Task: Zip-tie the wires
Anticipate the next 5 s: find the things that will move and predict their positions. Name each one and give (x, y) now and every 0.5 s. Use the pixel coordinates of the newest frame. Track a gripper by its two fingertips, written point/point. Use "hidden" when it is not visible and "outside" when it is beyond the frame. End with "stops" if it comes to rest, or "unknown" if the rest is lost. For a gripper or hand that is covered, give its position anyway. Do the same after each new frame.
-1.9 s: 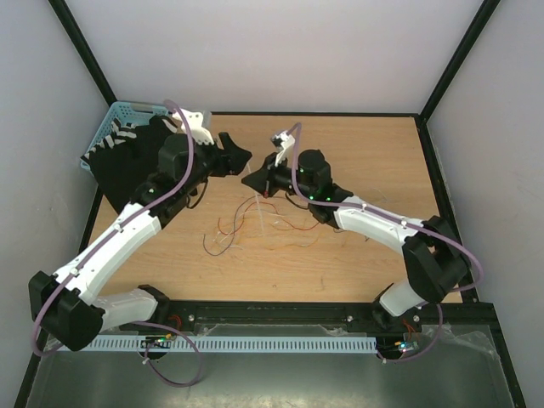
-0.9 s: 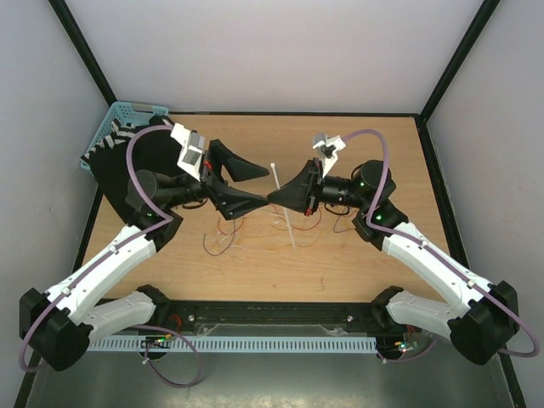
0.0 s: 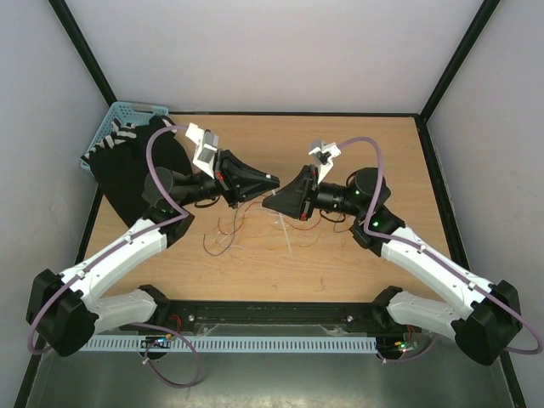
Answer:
white zip tie: (280, 215) (261, 176) (268, 165) (278, 161) (277, 173) (278, 191) (277, 199) hidden hidden (276, 207) (276, 209)
robot's left gripper: (279, 181)/(279, 181) (268, 145)/(268, 146) (280, 118)/(280, 119) (283, 131)/(284, 131) (281, 150)/(282, 150) (285, 168)/(285, 169) (284, 180)/(284, 180) (283, 183)/(283, 184) (282, 187)/(282, 188) stops
robot's right gripper: (262, 202)/(263, 200) (286, 202)/(306, 180) (300, 231)/(322, 216) (302, 265)/(322, 254) (295, 265)/(314, 256) (283, 253)/(302, 245) (271, 237)/(291, 229) (265, 217)/(284, 208) (269, 236)/(284, 224) (277, 228)/(293, 211) (287, 231)/(301, 207)

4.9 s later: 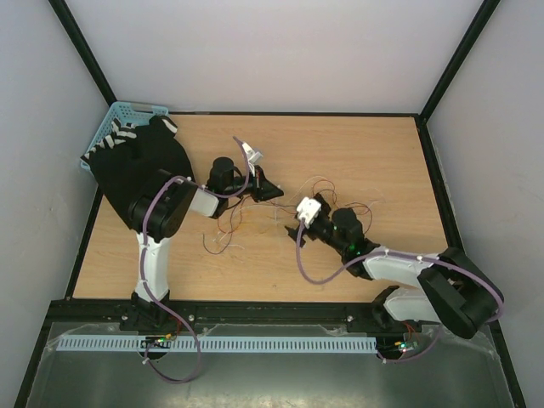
robot's right gripper: (285, 226)/(301, 203) (288, 234)/(297, 209) (288, 235)/(291, 211) (283, 224)/(285, 202) (279, 224)/(279, 203) (273, 229)/(273, 208) (271, 232)/(270, 212) (269, 236)/(268, 216) (268, 241)/(267, 222) (267, 245)/(266, 228) (265, 242)/(265, 237)

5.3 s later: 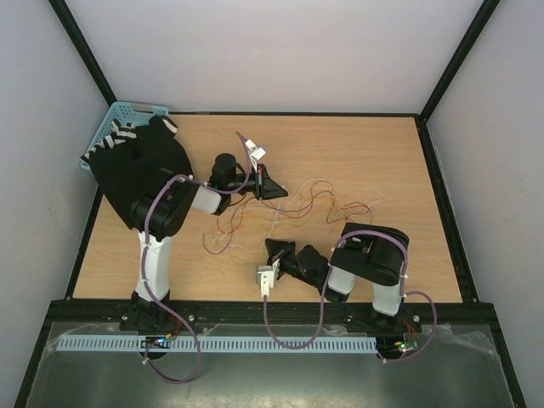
robot's left gripper: (288, 193)/(288, 193) (288, 196)/(288, 196) (285, 201)/(285, 201) (283, 208)/(283, 208) stops
robot's right gripper: (264, 241)/(264, 241) (267, 233)/(267, 233) (275, 229)/(275, 229) (279, 230)/(279, 230) (280, 235)/(280, 235) (282, 232)/(282, 232) (281, 235)/(281, 235) (280, 232)/(280, 232) stops

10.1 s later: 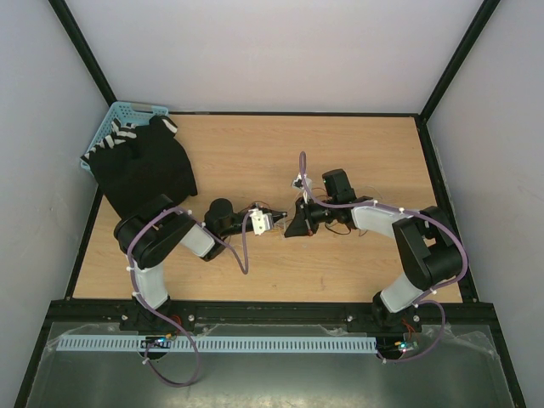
robot's right gripper: (284, 235)/(284, 235) (285, 233)/(285, 233) (284, 229)/(284, 229) (284, 225)/(284, 225) (285, 222)/(285, 222) (285, 221)/(285, 221) (284, 220)/(284, 220) (285, 221)/(289, 217) (286, 212)/(292, 207) (281, 211)/(287, 208) (281, 210)/(283, 208)

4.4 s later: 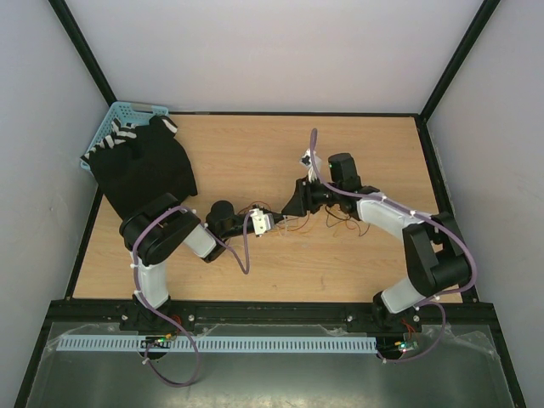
white zip tie: (285, 221) (285, 221) (285, 221) (286, 221) (286, 221) (286, 221) (286, 218) (286, 214) (286, 213) (285, 209) (283, 203)
robot's right gripper: (282, 212)/(288, 208) (281, 210)/(283, 208) (281, 209)/(281, 209) (278, 194)/(278, 194) (279, 198)/(283, 195) (281, 211)/(283, 210) (280, 203)/(280, 203) (278, 194)/(279, 194) (280, 210)/(285, 207) (280, 200)/(280, 200) (279, 192)/(279, 192)

